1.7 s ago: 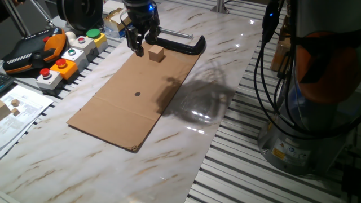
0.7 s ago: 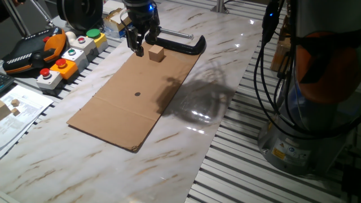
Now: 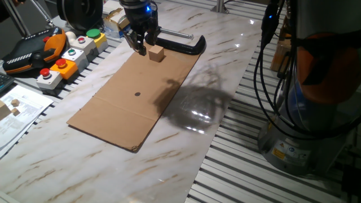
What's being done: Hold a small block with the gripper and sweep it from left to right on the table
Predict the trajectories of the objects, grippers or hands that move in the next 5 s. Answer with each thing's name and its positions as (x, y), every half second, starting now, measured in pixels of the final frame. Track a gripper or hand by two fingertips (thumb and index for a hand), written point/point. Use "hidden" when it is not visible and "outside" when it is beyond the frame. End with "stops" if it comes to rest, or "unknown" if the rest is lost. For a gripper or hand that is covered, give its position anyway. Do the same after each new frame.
black two-finger gripper: (143, 55)/(152, 45) (146, 53)/(152, 47) (148, 52)/(152, 48) (151, 51)/(153, 49) (154, 52)/(156, 50) (156, 53)/(158, 50) (157, 51)/(160, 49) stops

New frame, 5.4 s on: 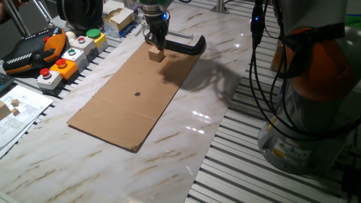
human hand: outside outside outside outside outside outside outside (10, 15)/(11, 19) (11, 13)/(13, 17) (17, 7)/(20, 8) (36, 7)/(37, 1)

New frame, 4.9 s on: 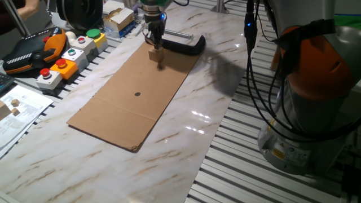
black two-finger gripper: (157, 49)/(159, 47) (157, 49)/(159, 47) (156, 50)/(160, 46) (153, 52)/(160, 45) (151, 52)/(161, 43) (151, 54)/(161, 45) (152, 56)/(161, 47) stops

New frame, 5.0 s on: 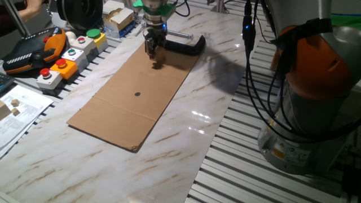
black two-finger gripper: (152, 58)/(161, 48) (152, 58)/(161, 48) (153, 58)/(160, 50) (153, 59)/(160, 50) (153, 59)/(160, 50) (153, 59)/(159, 50) (152, 59)/(159, 50) (152, 60)/(158, 51) (151, 60)/(157, 52) stops

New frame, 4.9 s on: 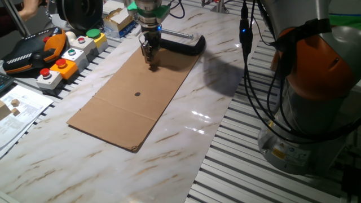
small wooden block: (152, 57) (152, 58) (151, 58) (150, 59) (148, 60) (148, 61) (147, 61) (146, 63) (145, 64) stops
black two-finger gripper: (149, 62)/(156, 54) (149, 63)/(155, 54) (148, 63)/(154, 55) (147, 64)/(153, 56) (146, 65)/(152, 57) (145, 66)/(151, 58) (144, 67)/(150, 58) (142, 68)/(149, 59) (141, 69)/(148, 60) stops

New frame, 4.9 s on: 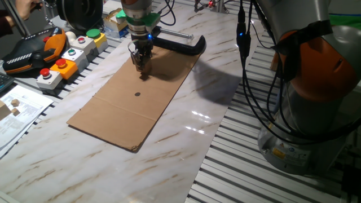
small wooden block: (144, 65) (143, 67) (141, 68) (141, 69) (140, 69) (139, 70) (139, 71) (139, 71) (138, 72) (136, 74) (135, 74)
black two-finger gripper: (140, 70)/(147, 61) (139, 72)/(146, 63) (138, 73)/(144, 64) (137, 74)/(144, 65) (137, 74)/(143, 65) (136, 75)/(142, 66) (135, 76)/(142, 67) (135, 76)/(142, 67) (134, 77)/(141, 68) (133, 79)/(140, 70) (132, 80)/(139, 70)
human hand: (36, 6)/(43, 5) (35, 6)/(42, 5) (34, 7)/(39, 5) (33, 7)/(39, 6) (33, 7)/(38, 7) (33, 7)/(38, 7) (32, 8)/(37, 7) stops

